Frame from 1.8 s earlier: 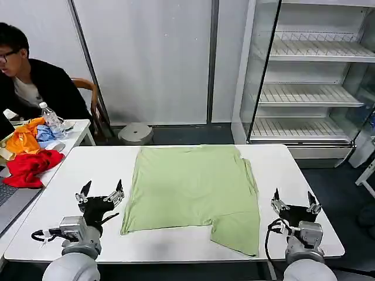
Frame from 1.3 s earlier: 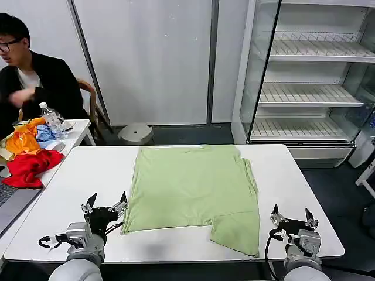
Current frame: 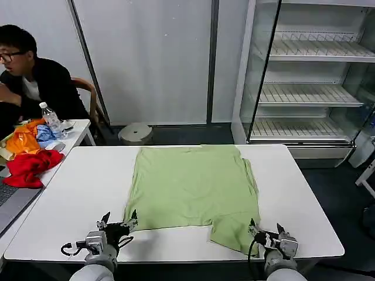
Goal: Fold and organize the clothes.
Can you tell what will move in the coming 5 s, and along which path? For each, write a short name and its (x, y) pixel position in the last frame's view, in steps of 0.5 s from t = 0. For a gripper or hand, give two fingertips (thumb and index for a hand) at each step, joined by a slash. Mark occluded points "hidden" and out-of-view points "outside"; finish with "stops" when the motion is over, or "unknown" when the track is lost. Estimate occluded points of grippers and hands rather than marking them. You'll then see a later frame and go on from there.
human hand on the right: (2, 85)/(0, 89) (2, 89)/(0, 94) (2, 94)/(0, 99) (4, 102)/(2, 107) (10, 119)/(8, 123) outside outside outside outside outside outside
robot's left gripper: (112, 211)/(134, 209) (115, 213)/(137, 211) (119, 213)/(140, 212) (124, 214)/(145, 213) (123, 214)/(143, 213) (122, 214)/(143, 213) (122, 215)/(142, 214) (131, 217)/(131, 217) (132, 218)/(133, 218) (133, 219)/(133, 219) (130, 220)/(131, 220)
robot's right gripper: (251, 223)/(272, 226) (245, 228)/(266, 232) (242, 231)/(262, 235) (244, 234)/(265, 238) (243, 235)/(264, 237) (242, 235)/(263, 237) (242, 237)/(263, 239) (251, 237)/(251, 237) stops

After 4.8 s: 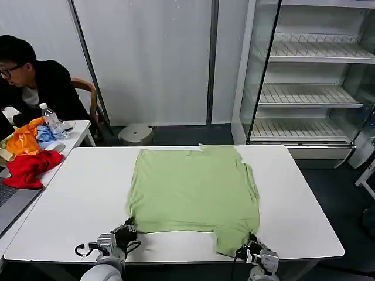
light green T-shirt: (197, 196) (198, 198) (198, 192) (199, 186) (199, 180) (199, 177) stops
robot's left gripper: (132, 220)/(132, 220) (129, 216)/(129, 216) (132, 210)/(132, 210) (132, 201)/(132, 201) (136, 189)/(136, 189) (140, 185)/(140, 185) (142, 184)/(142, 184) (135, 182)/(154, 182) (134, 176)/(153, 177) (130, 181)/(149, 181) (130, 189)/(148, 188)
robot's right gripper: (249, 241)/(249, 241) (254, 229)/(254, 229) (258, 214)/(258, 214) (260, 202)/(260, 202) (259, 191)/(259, 191) (255, 180)/(255, 180) (252, 177)/(252, 177) (243, 179)/(262, 178) (247, 176)/(267, 175) (253, 184)/(273, 184) (251, 189)/(270, 190)

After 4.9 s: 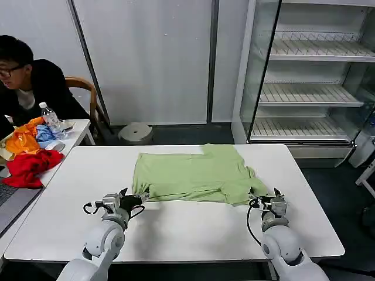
light green T-shirt: (200, 177) (200, 177) (200, 177) (201, 178) (201, 185) (199, 197) (198, 209) (197, 217) (197, 219) stops
human hand on the right: outside outside outside outside outside outside (5, 98)/(1, 108) (5, 89)/(2, 98) (16, 75)/(10, 81) (28, 79)/(24, 86) (44, 98)/(40, 103)
robot's left gripper: (129, 187)/(147, 186) (132, 194)/(150, 192) (142, 195)/(142, 195) (143, 198)/(144, 198) (140, 204)/(140, 204) (137, 216)/(137, 216) (134, 228)/(135, 228) (133, 235)/(134, 235) (129, 238)/(129, 238) (124, 240)/(124, 240) (119, 245)/(120, 245)
robot's right gripper: (252, 189)/(272, 189) (247, 191)/(265, 193) (249, 196)/(249, 196) (249, 201)/(249, 201) (250, 213)/(250, 213) (252, 227)/(252, 227) (252, 242)/(252, 242) (252, 249)/(252, 249) (253, 246)/(253, 246) (255, 243)/(255, 243) (257, 243)/(257, 243)

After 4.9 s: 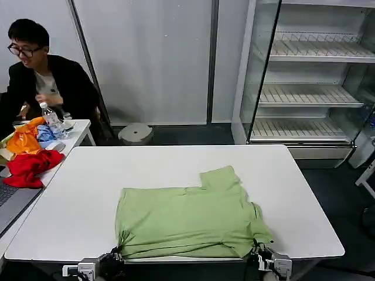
human hand on the left: outside (2, 104)/(1, 108) (3, 106)/(2, 111) (8, 115)/(10, 121) (11, 121)/(14, 126) stops
human hand on the right: (40, 95)/(36, 100) (54, 106)/(50, 112) (60, 112)/(56, 117) stops
robot's left gripper: (120, 245)/(120, 245) (109, 245)/(131, 244) (106, 236)/(129, 235) (107, 225)/(132, 224) (106, 210)/(129, 209) (106, 203)/(129, 202) (110, 199)/(132, 197) (111, 197)/(131, 194) (112, 195)/(131, 193) stops
robot's right gripper: (257, 242)/(257, 242) (247, 244)/(264, 245) (246, 240)/(268, 241) (251, 222)/(275, 224) (252, 206)/(275, 206) (254, 191)/(275, 189) (246, 178)/(265, 175) (234, 174)/(251, 172) (229, 173)/(246, 172) (227, 175)/(244, 174) (225, 175)/(241, 174)

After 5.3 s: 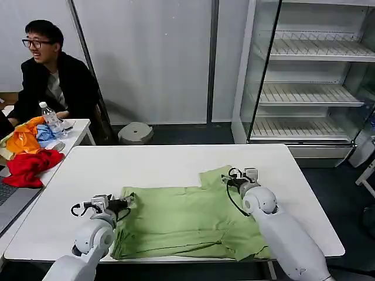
robot's left gripper: (113, 194)/(132, 191) (114, 193)/(132, 191) (114, 194)/(133, 192) (126, 195)/(126, 195) (127, 196)/(128, 196) (129, 194)/(129, 194) (127, 188)/(128, 188) (127, 187)/(127, 187) (129, 190)/(129, 190) (127, 193)/(128, 193) (127, 201)/(127, 201)
robot's right gripper: (223, 176)/(239, 174) (223, 175)/(238, 173) (222, 177)/(238, 175) (229, 176)/(229, 176) (228, 178)/(228, 178) (229, 171)/(229, 171) (230, 167)/(230, 167) (235, 168)/(235, 168) (239, 174)/(239, 174) (239, 185)/(239, 185) (243, 190)/(243, 190)

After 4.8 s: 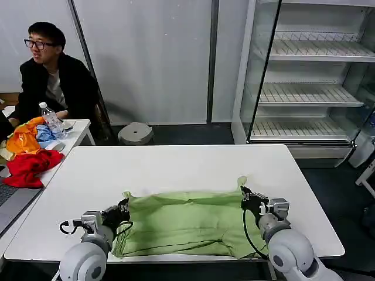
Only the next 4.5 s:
light green T-shirt: (193, 223) (193, 225) (193, 226) (193, 228) (193, 230) stops
human hand on the left: (11, 120)/(14, 125) (11, 120)/(14, 125) (11, 119)/(14, 125) (10, 118)/(13, 124) (9, 117)/(12, 123) (8, 116)/(10, 121) (11, 112)/(10, 116) (15, 107)/(10, 110) outside outside
human hand on the right: (60, 112)/(56, 116) (60, 112)/(56, 116) (60, 113)/(56, 116) outside outside outside outside (57, 105)/(60, 112) (49, 107)/(52, 112) outside
robot's left gripper: (127, 197)/(127, 197) (122, 202)/(122, 202) (120, 205)/(120, 205) (122, 212)/(123, 212) (121, 219)/(122, 219) (114, 224)/(135, 222) (101, 215)/(123, 213) (91, 223)/(115, 219) (100, 231)/(123, 226) (108, 235)/(129, 229)
robot's right gripper: (242, 188)/(242, 188) (247, 191)/(247, 191) (253, 193)/(253, 193) (258, 198)/(258, 198) (260, 204)/(260, 204) (256, 207)/(256, 207) (250, 197)/(271, 198) (256, 194)/(278, 195) (261, 197)/(284, 198) (263, 199)/(286, 200)

